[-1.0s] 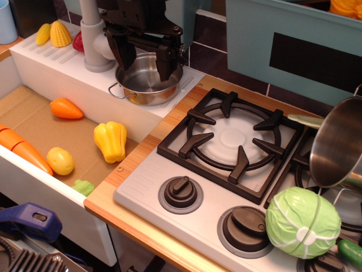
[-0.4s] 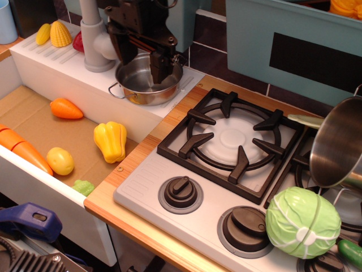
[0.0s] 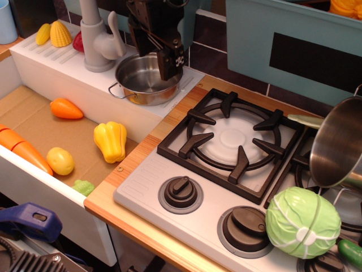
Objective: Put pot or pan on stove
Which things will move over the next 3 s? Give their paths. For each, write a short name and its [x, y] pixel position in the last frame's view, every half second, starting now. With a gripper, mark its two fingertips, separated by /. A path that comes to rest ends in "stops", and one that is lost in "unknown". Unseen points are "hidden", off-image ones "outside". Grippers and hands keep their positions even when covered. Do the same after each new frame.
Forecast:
small steel pot: [148, 79] [148, 79] [148, 79] [142, 77] [145, 74] [175, 84] [218, 92]
black robot gripper: [143, 56]/[166, 80] [148, 75]/[169, 99] [156, 84]/[175, 103] [158, 87]/[166, 96] [171, 86]/[178, 92] [207, 97]/[215, 104] [251, 103]/[261, 109]

